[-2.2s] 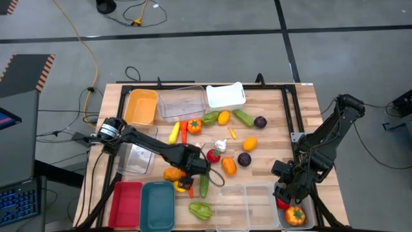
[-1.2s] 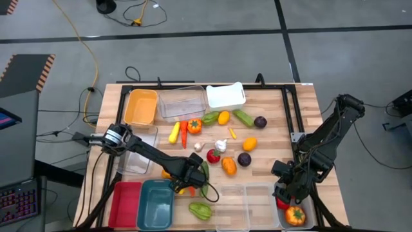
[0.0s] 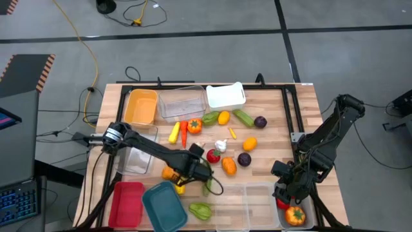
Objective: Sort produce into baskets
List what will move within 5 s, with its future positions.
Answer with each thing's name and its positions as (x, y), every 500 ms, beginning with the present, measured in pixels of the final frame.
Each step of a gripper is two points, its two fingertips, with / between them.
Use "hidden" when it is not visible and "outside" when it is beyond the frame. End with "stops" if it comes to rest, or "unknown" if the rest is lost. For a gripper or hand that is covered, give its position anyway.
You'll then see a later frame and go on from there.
orange carrot: (189, 175) (195, 133) (178, 118) (156, 109) (150, 110) (149, 113) stops
robot's left gripper: (191, 161)/(188, 166) (180, 130)/(178, 136) (150, 103)/(152, 108) (135, 104)/(138, 109) (135, 105)/(140, 114) (154, 115)/(160, 121) (177, 131)/(181, 137) (183, 143)/(189, 150) (181, 144)/(187, 151) (180, 135)/(187, 141) (181, 137)/(188, 143)
robot's right gripper: (273, 196)/(279, 183) (273, 196)/(279, 183) (273, 196)/(279, 183) (268, 192)/(275, 180) (264, 188)/(271, 176) (262, 186)/(269, 173) (262, 186)/(269, 173) (258, 180)/(263, 166) (254, 172)/(259, 158) stops

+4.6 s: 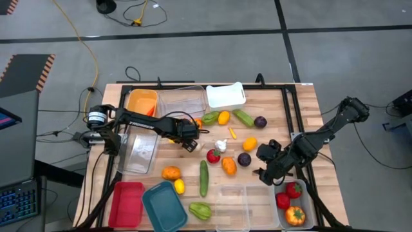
orange carrot: (148, 115) (148, 115) (148, 115) (148, 115) (147, 114) (145, 111) (143, 109) (140, 110) stops
orange bell pepper: (194, 126) (195, 126) (202, 133) (204, 135) stops
robot's left gripper: (180, 135)/(187, 141) (181, 137)/(188, 143) (183, 141)/(186, 143) (183, 141)/(185, 143) (184, 128)/(185, 131) (164, 99)/(166, 103) (144, 103)/(146, 106) (137, 107)/(141, 112) (140, 105)/(144, 111) (142, 97)/(148, 104) (151, 96)/(157, 102)
robot's right gripper: (253, 172)/(258, 157) (253, 172)/(259, 157) (253, 172)/(259, 157) (253, 172)/(259, 157) (253, 172)/(259, 157) (253, 172)/(259, 157) (251, 166)/(256, 151) (245, 145)/(252, 131) (242, 130)/(249, 116) (243, 117)/(251, 104) (243, 119)/(251, 108)

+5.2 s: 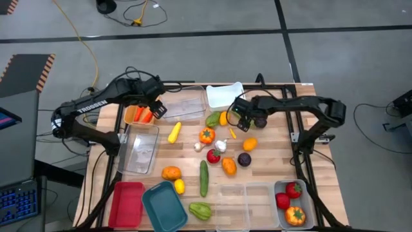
short light green cucumber: (243, 118) (243, 118) (243, 118) (245, 112) (240, 107) (235, 103) (230, 98) stops
robot's left gripper: (152, 96)/(158, 103) (153, 96)/(159, 102) (154, 96)/(159, 102) (155, 95)/(161, 101) (157, 94)/(163, 100) (157, 94)/(163, 100) (158, 95)/(164, 101) (175, 109)/(179, 115) (178, 125)/(181, 132) (177, 132)/(182, 137) (179, 139)/(186, 148)
robot's right gripper: (244, 120)/(251, 109) (243, 124)/(250, 115) (245, 125)/(249, 118) (243, 120)/(248, 114) (227, 99)/(233, 93) (228, 97)/(234, 92) (227, 97)/(235, 91) (227, 94)/(234, 86) (227, 112)/(232, 102) (224, 138)/(227, 127) (227, 158)/(228, 146)

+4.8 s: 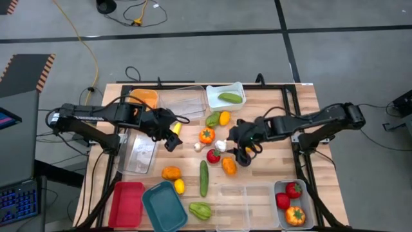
long dark green cucumber: (204, 179) (204, 179) (204, 179) (204, 179) (203, 179) (202, 179) (206, 166) (214, 144) (221, 123) (224, 97) (226, 100)
robot's left gripper: (176, 135)/(182, 142) (191, 150)/(199, 161) (202, 178)/(211, 188) (198, 169)/(210, 176) (199, 171)/(211, 177) (201, 174)/(208, 177) (204, 175)/(210, 179) (213, 162)/(217, 168) (222, 122)/(225, 128) (227, 89)/(230, 95) (226, 83)/(230, 92)
robot's right gripper: (226, 152)/(227, 140) (231, 169)/(230, 156) (238, 183)/(235, 169) (240, 188)/(237, 174) (240, 188)/(237, 174) (240, 188)/(237, 174) (241, 187)/(237, 173) (243, 177)/(241, 162) (248, 155)/(248, 140) (245, 137)/(249, 124) (244, 127)/(250, 116)

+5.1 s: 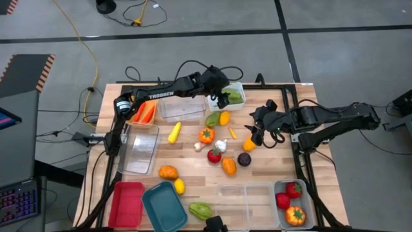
yellow-orange oval fruit: (250, 144) (250, 144) (250, 144) (250, 144) (250, 144) (249, 144) (247, 144) hidden hidden hidden (197, 93)
robot's left gripper: (225, 84)/(229, 93) (214, 92)/(216, 103) (205, 103)/(206, 114) (196, 109)/(197, 120) (189, 104)/(191, 115) (186, 111)/(188, 122) (186, 111)/(188, 123) (180, 107)/(182, 119) (163, 107)/(167, 119) (162, 117)/(166, 128) (165, 119)/(169, 129)
robot's right gripper: (244, 126)/(250, 115) (244, 132)/(246, 119) (243, 137)/(243, 125) (247, 140)/(246, 126) (252, 138)/(252, 122) (254, 149)/(252, 133) (254, 148)/(252, 134) (253, 143)/(252, 133) (232, 125)/(231, 114) (205, 105)/(208, 94) (197, 98)/(201, 88)

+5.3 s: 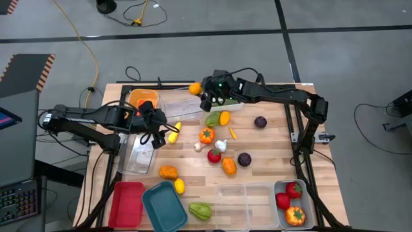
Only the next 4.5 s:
yellow-orange oval fruit: (196, 88) (196, 104) (180, 107) (176, 111) (178, 113) stops
robot's left gripper: (165, 119)/(169, 129) (165, 119)/(169, 130) (176, 130)/(176, 141) (179, 135)/(178, 147) (184, 157)/(179, 173) (189, 171)/(182, 186) (187, 175)/(180, 190) (191, 177)/(184, 191) (192, 178)/(186, 192) (187, 179)/(181, 191)
robot's right gripper: (195, 95)/(200, 85) (194, 97)/(201, 83) (198, 94)/(206, 79) (203, 109)/(207, 91) (206, 133)/(207, 114) (211, 149)/(210, 129) (215, 158)/(212, 138) (216, 160)/(213, 140) (223, 157)/(219, 137) (225, 157)/(222, 137)

